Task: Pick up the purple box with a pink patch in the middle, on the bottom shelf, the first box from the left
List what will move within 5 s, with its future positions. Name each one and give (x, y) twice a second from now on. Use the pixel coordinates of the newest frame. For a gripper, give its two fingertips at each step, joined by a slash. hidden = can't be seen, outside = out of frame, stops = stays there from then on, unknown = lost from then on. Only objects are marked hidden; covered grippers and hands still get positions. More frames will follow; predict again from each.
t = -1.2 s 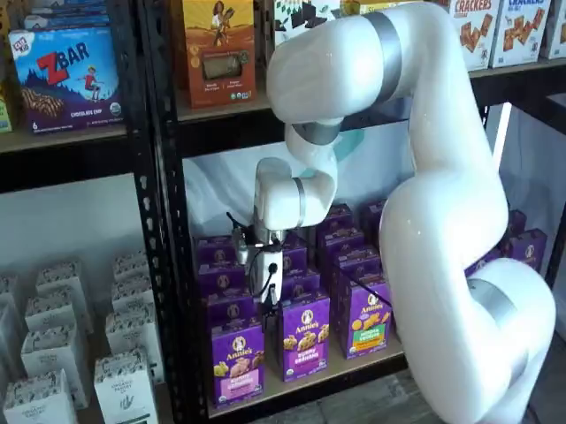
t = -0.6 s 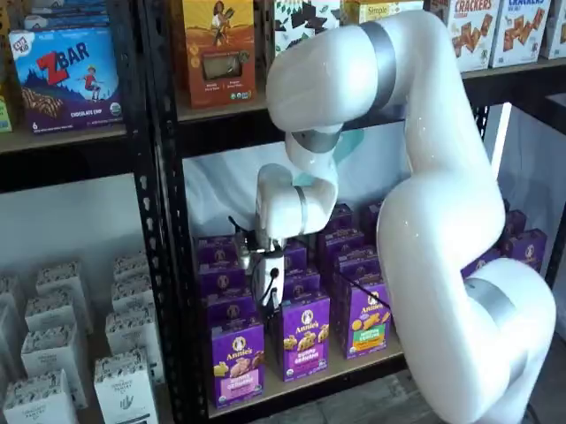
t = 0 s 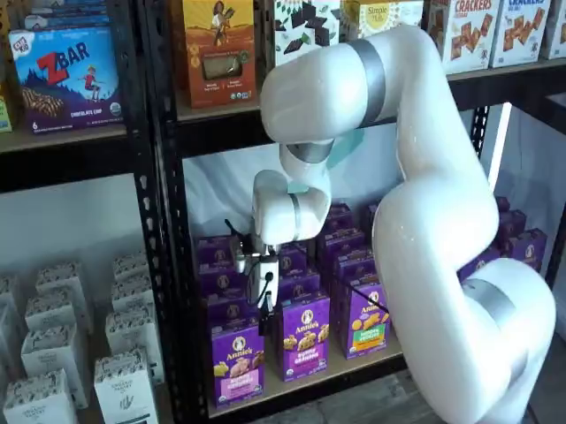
robot gripper: (264, 336)/(258, 316) (261, 337)/(254, 318) (258, 342)/(250, 323) (255, 349)/(247, 329) (252, 354)/(245, 334) (250, 355)/(243, 336) (249, 356)/(242, 338) (249, 355)/(243, 340) (250, 353)/(245, 342) stops

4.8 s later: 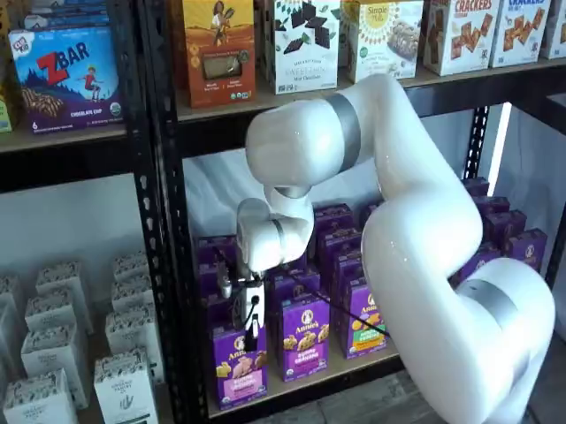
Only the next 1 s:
purple box with pink patch: (240, 365) (244, 368) (255, 375)
robot gripper: (251, 351)/(247, 341) (255, 353)/(250, 344) (264, 358)/(260, 348)

